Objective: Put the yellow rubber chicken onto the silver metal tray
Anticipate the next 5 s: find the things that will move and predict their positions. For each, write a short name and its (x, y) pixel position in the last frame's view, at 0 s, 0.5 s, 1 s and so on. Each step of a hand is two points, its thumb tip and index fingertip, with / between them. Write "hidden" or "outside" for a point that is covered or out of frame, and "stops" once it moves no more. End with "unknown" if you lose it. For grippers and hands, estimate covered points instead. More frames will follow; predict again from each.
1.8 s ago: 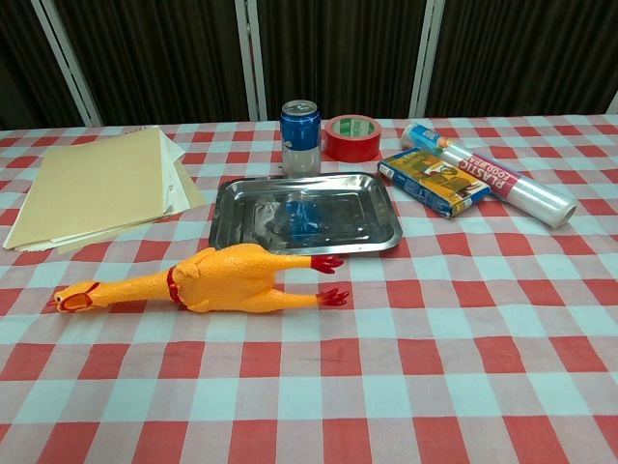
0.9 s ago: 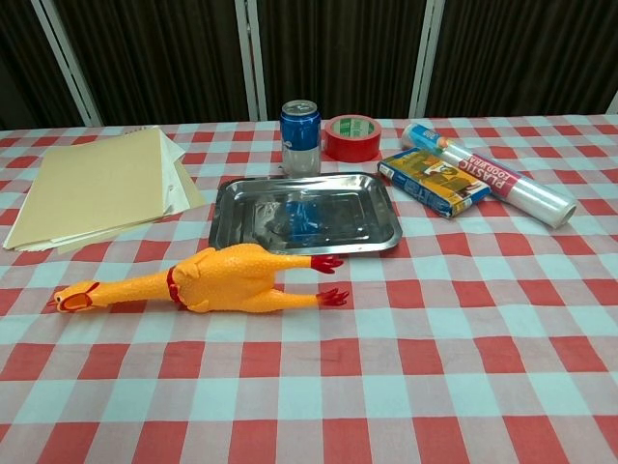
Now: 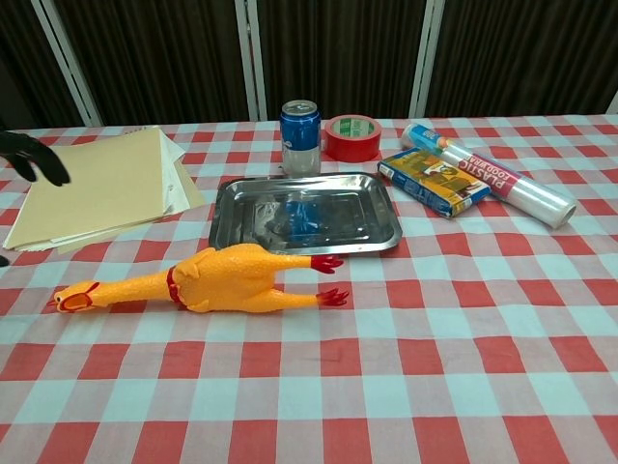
yellow rubber chicken: (210, 283) (210, 283) (210, 283) (210, 284) (211, 284) (216, 243) (228, 165) (274, 145) (321, 139) (340, 130) (395, 123)
left robot hand: (8, 262)/(68, 182) (127, 294)/(172, 227) (140, 316)/(174, 252) (163, 307)/(186, 259) (184, 298)/(196, 264) (198, 256)/(201, 225) (195, 178)/(189, 142) (233, 151)/(239, 110) (282, 137)/(300, 95) (324, 126)/(348, 90) (383, 121)/(397, 83)
right robot hand: outside outside outside outside outside outside outside outside (611, 180)/(554, 78) (583, 197)/(511, 101) (543, 190)/(491, 103)

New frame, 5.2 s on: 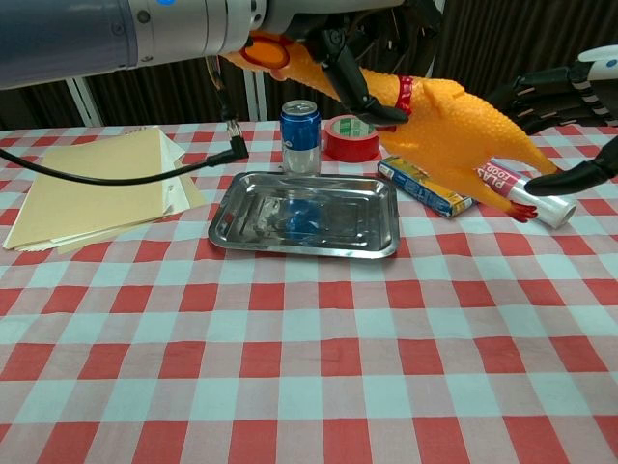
yellow rubber chicken: (418, 120) (431, 139) (437, 138) (439, 133) (438, 127) (435, 124) (445, 126) (442, 122) (437, 122) stops
left robot hand: (408, 118)/(417, 80) (428, 145)/(434, 104) (439, 139)/(443, 100) (441, 132)/(444, 95) (438, 124)/(440, 88) (432, 121)/(434, 84) (437, 122)/(438, 84) (435, 120)/(437, 83) (432, 121)/(434, 83) stops
right robot hand: (526, 188)/(482, 103) (503, 174)/(466, 110) (493, 172)/(476, 110) (490, 163)/(480, 104) (492, 161)/(478, 98) (505, 173)/(468, 90) (499, 161)/(486, 98) (502, 154)/(481, 87) (508, 155)/(478, 81) (505, 144)/(492, 89) (508, 147)/(488, 95)

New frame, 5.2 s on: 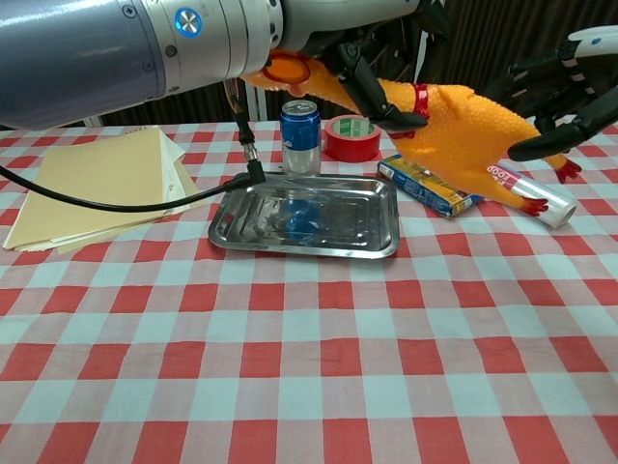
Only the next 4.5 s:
yellow rubber chicken: (432, 123) (412, 114) (375, 107) (315, 114) (282, 144) (311, 164) (318, 203) (317, 212) stops
left robot hand: (427, 121)/(428, 83) (408, 110)/(409, 73) (370, 103)/(369, 67) (307, 112)/(303, 79) (275, 141)/(271, 114) (305, 163)/(300, 138) (312, 186)/(315, 116) (268, 160)/(277, 65) outside outside
right robot hand: (510, 153)/(482, 96) (543, 139)/(509, 56) (567, 130)/(533, 47) outside outside outside outside outside outside outside

